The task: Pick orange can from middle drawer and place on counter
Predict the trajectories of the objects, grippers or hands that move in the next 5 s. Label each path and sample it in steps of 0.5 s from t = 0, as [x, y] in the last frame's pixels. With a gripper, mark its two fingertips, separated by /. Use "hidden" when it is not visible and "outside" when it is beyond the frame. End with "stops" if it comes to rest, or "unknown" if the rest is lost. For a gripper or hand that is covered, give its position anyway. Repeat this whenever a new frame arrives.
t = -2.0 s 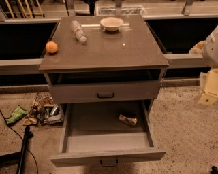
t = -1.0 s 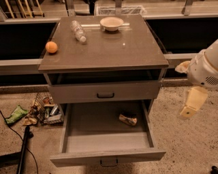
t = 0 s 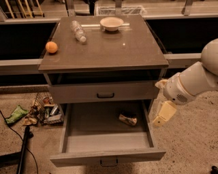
robot gripper: [154, 125]/[156, 85] [146, 128]/[153, 91] [140, 133]/[149, 98] [138, 133]/[147, 99] [136, 134]/[145, 101] [133, 132]/[142, 101] [131, 131]/[140, 103] [128, 131]/[138, 104] [125, 131]/[136, 106] [122, 131]/[134, 108] [121, 132]/[132, 109]

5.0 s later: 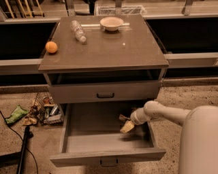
orange can: [128, 119] [127, 120] [125, 123] [125, 124] [126, 123] [129, 122] [132, 120] [134, 118] [137, 115] [138, 113] [144, 105]
robot gripper: [121, 132]/[132, 109] [121, 129]/[129, 112] [122, 126]/[125, 116] [121, 127]/[124, 117] [123, 126]/[126, 116] [126, 125]/[128, 114] [128, 124]/[130, 112] [131, 121]/[132, 110] [134, 119]/[134, 107] [135, 117]/[135, 104] [141, 109]/[140, 96]

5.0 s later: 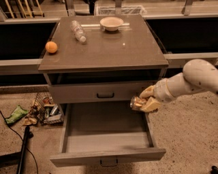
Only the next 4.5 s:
orange can: [144, 105] [151, 95] [154, 92] [155, 76] [153, 59] [148, 48] [142, 47] [134, 45] [130, 45] [127, 45]
robot gripper: [141, 109]/[140, 96] [148, 101]/[146, 87] [151, 98]/[148, 84] [152, 83]/[150, 68] [150, 66]/[148, 50] [145, 55]/[143, 39] [139, 54]/[137, 38] [132, 51]/[130, 36] [127, 50]/[126, 36] [124, 50]/[123, 36]

